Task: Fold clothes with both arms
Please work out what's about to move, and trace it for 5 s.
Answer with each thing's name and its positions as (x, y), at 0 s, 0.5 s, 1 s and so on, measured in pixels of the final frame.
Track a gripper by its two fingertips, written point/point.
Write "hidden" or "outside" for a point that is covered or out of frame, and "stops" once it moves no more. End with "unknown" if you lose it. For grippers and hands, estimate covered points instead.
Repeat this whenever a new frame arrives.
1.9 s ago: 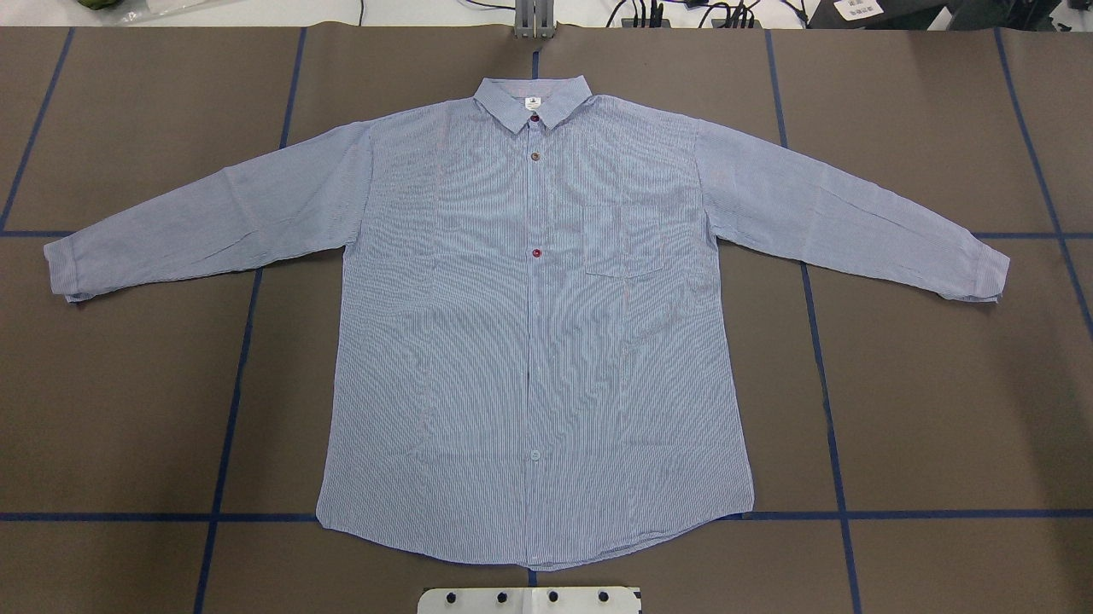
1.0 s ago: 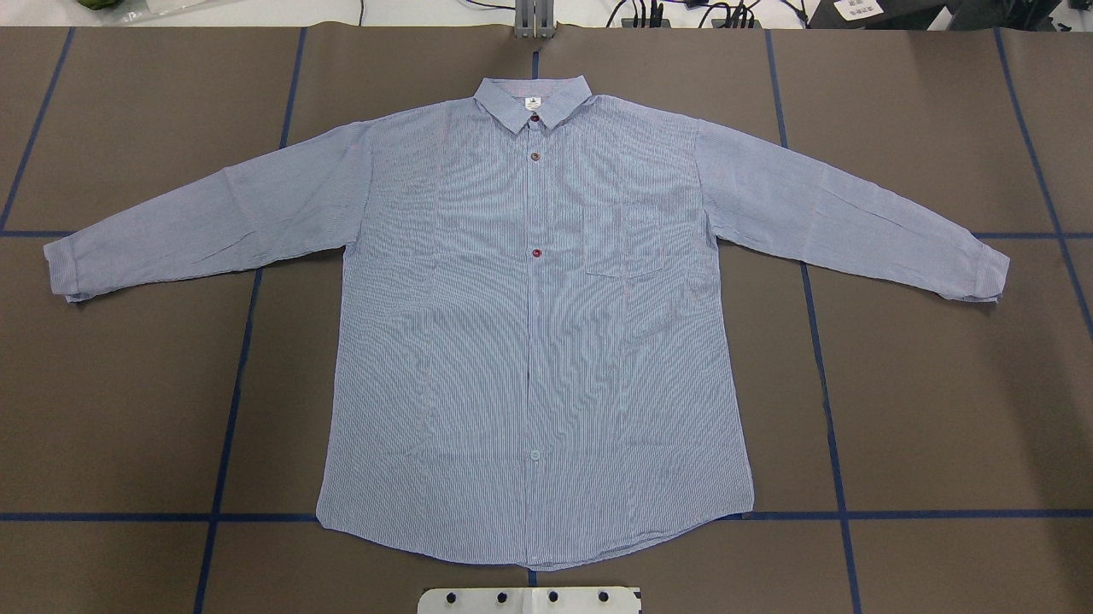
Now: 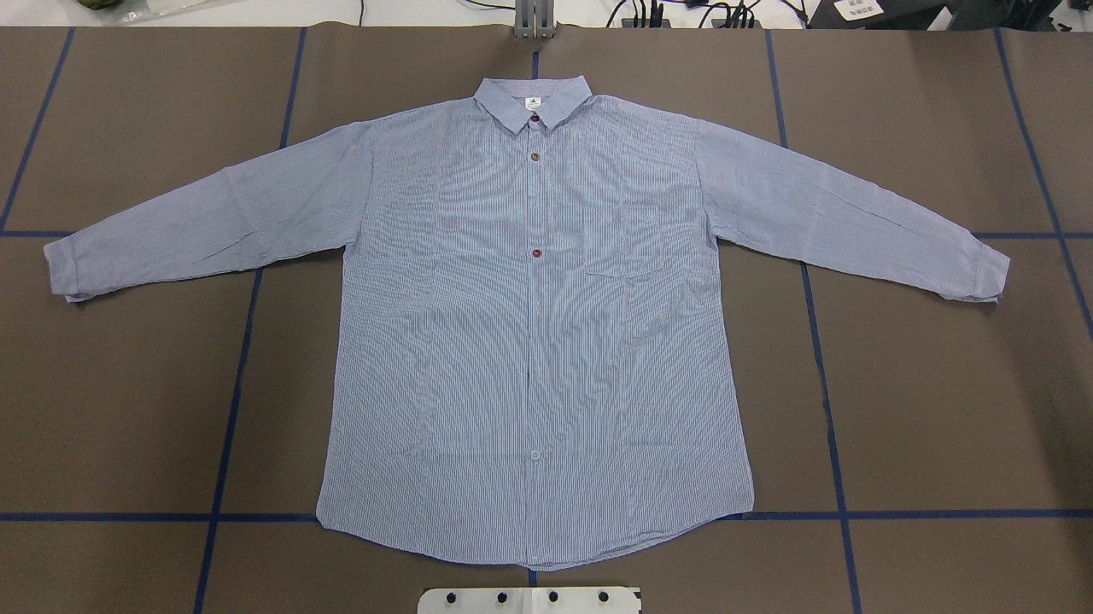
blue striped shirt: (531, 304) (531, 304) (531, 304) (531, 304) (531, 304) (531, 303) (531, 303) (529, 302) (514, 304) (500, 309) (499, 309)
robot's right gripper: outside (1049, 251)/outside (1011, 273)/(1054, 289) (990, 279)/(1024, 293) (979, 285)/(1010, 297) (979, 289)/(998, 296) (986, 284)/(987, 285) (964, 212)/(966, 213) (789, 123)/(790, 124) (591, 128)/(593, 128) (534, 156)/(536, 156)

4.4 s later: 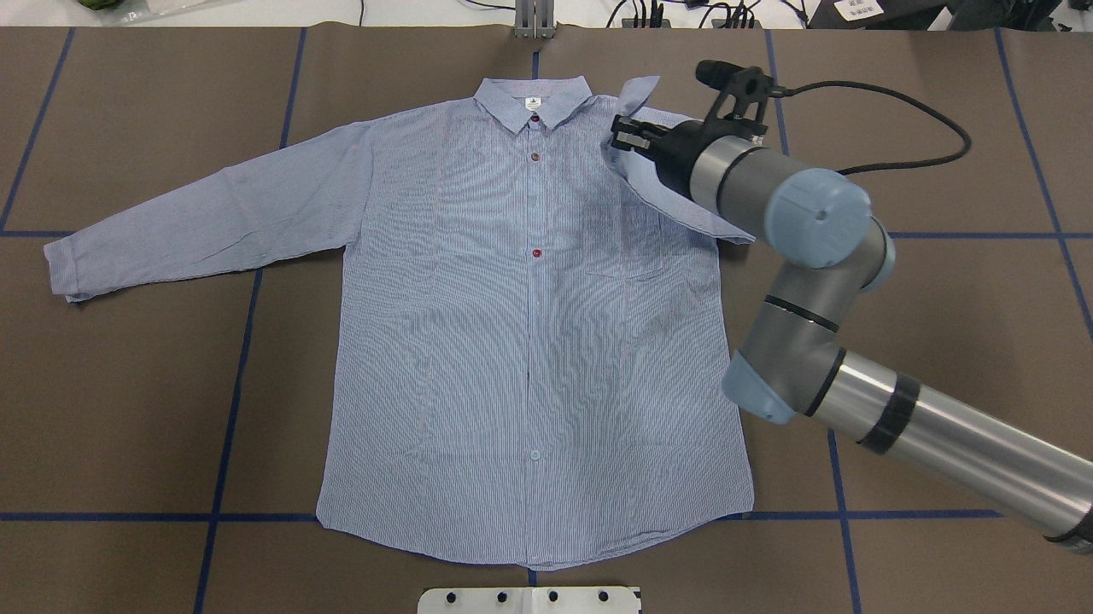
robot's right gripper: (616, 124)/(617, 124) (537, 151)/(539, 151) (516, 170)/(517, 170) (495, 181)/(496, 180) (473, 168)/(475, 168) (451, 176)/(454, 175) (406, 175)/(449, 161) (429, 128)/(494, 123) (554, 94)/(624, 95) (767, 99)/(840, 86) (970, 127)/(1034, 110)

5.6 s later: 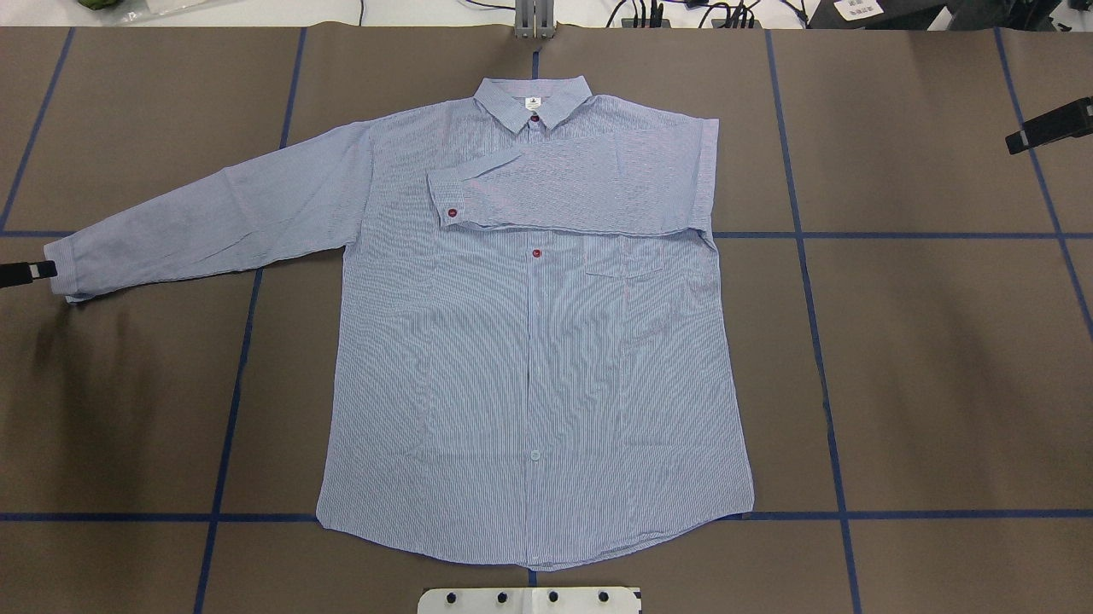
blue striped shirt: (494, 312) (494, 312) (494, 312) (494, 312) (494, 312) (501, 311) (517, 314) (528, 320) (533, 324) stops
robot's left gripper: (21, 268)/(57, 267) (47, 279)/(73, 276) (58, 283)/(83, 280) (70, 282)/(77, 282) (84, 271)/(85, 271) (138, 203)/(139, 204) (271, 137)/(272, 137) (439, 126)/(440, 126) (533, 159)/(534, 159) (576, 224)/(577, 224) (612, 245)/(614, 246)

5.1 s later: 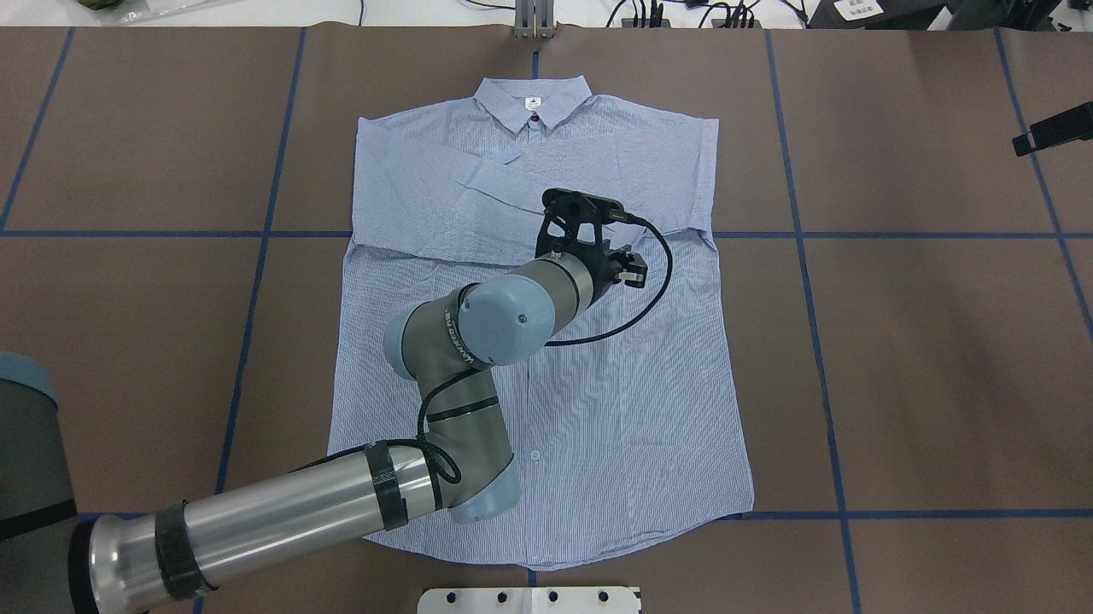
robot's left gripper: (615, 247)/(626, 250) (615, 264)/(674, 283) (551, 279)/(611, 303) (419, 309)/(480, 336) (334, 395)/(398, 404) (311, 469)/(375, 469) (307, 498)/(365, 496) (313, 501)/(358, 499) (322, 501)/(354, 500) (331, 500)/(341, 500) (328, 500)/(338, 500)
robot's right gripper: (1018, 147)/(1082, 130) (1011, 150)/(1075, 133) (920, 185)/(986, 181) (814, 303)/(885, 308) (772, 404)/(845, 412) (762, 419)/(834, 427) (759, 419)/(832, 427) (756, 423)/(828, 431) stops

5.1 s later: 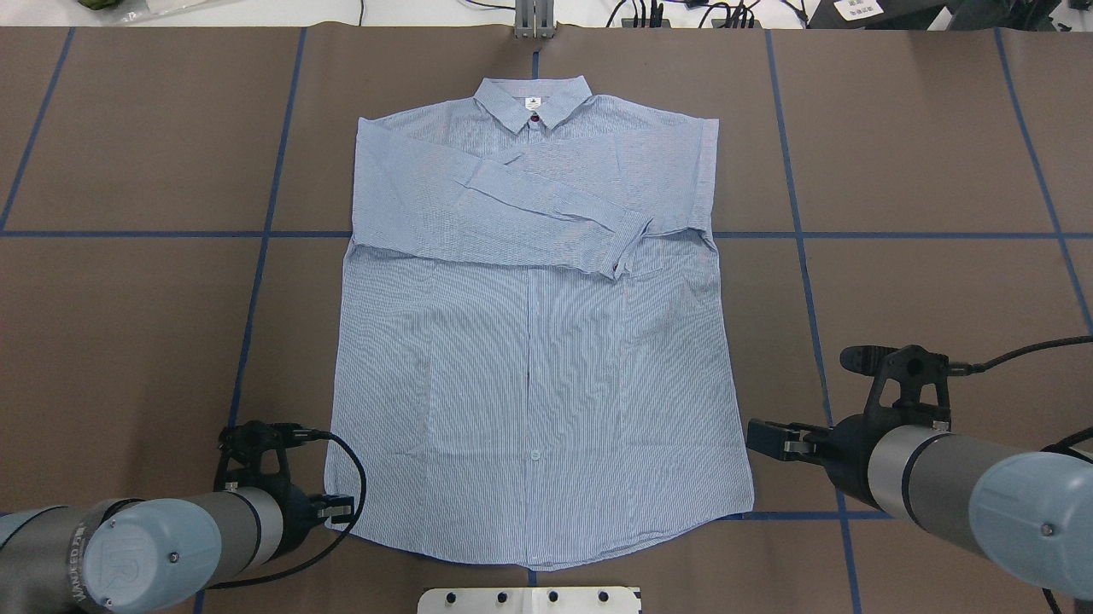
robot's right gripper: (753, 428)/(826, 435) (753, 431)/(825, 438) (759, 439)/(832, 447) (751, 463)/(818, 475) (746, 475)/(789, 485) (741, 493)/(779, 500) (739, 500)/(768, 505) (740, 503)/(765, 507) (731, 500)/(749, 503) (731, 494)/(748, 497) (743, 489)/(744, 489)

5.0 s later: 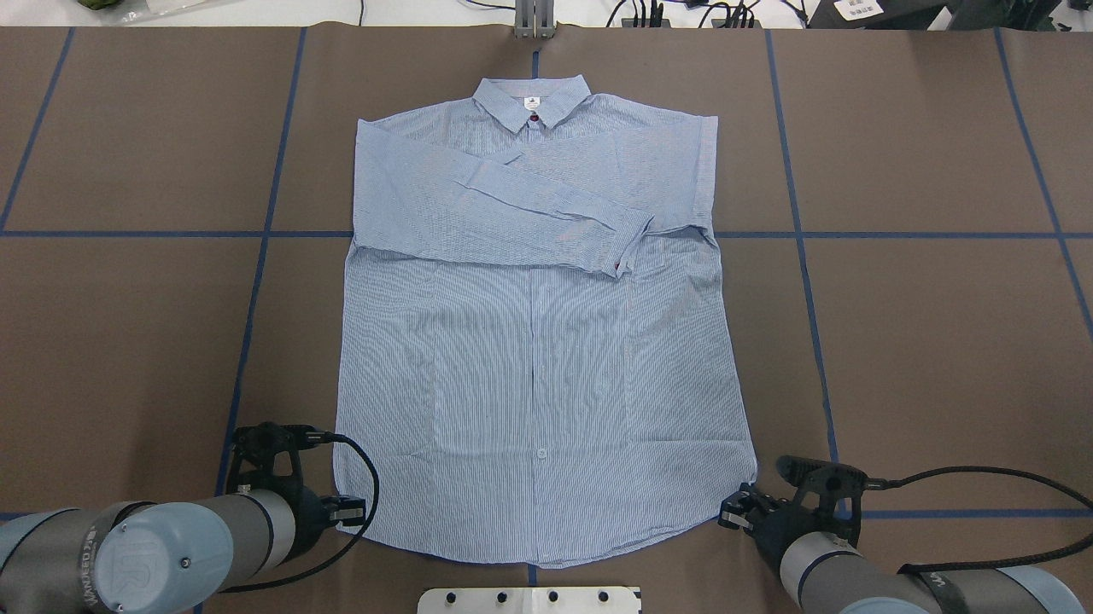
blue striped shirt: (538, 326) (538, 326) (546, 340) (552, 400) (543, 396) (540, 311) (535, 286) stops
robot's left gripper: (345, 502)/(346, 502) (348, 502)/(350, 502) (359, 504)/(360, 504) (281, 558)/(283, 558) (315, 475)/(317, 475) (329, 273)/(331, 273) (328, 176)/(330, 176) (351, 186)/(353, 186) (363, 195)/(364, 195) (367, 202)/(368, 202) (351, 198)/(352, 198)
robot's right gripper: (743, 490)/(744, 490) (741, 482)/(742, 482) (767, 488)/(768, 488) (835, 533)/(837, 533) (788, 449)/(790, 450) (741, 275)/(743, 276) (723, 181)/(725, 181) (710, 188)/(711, 188) (709, 188)/(710, 188) (703, 173)/(705, 173) (710, 177)/(712, 177)

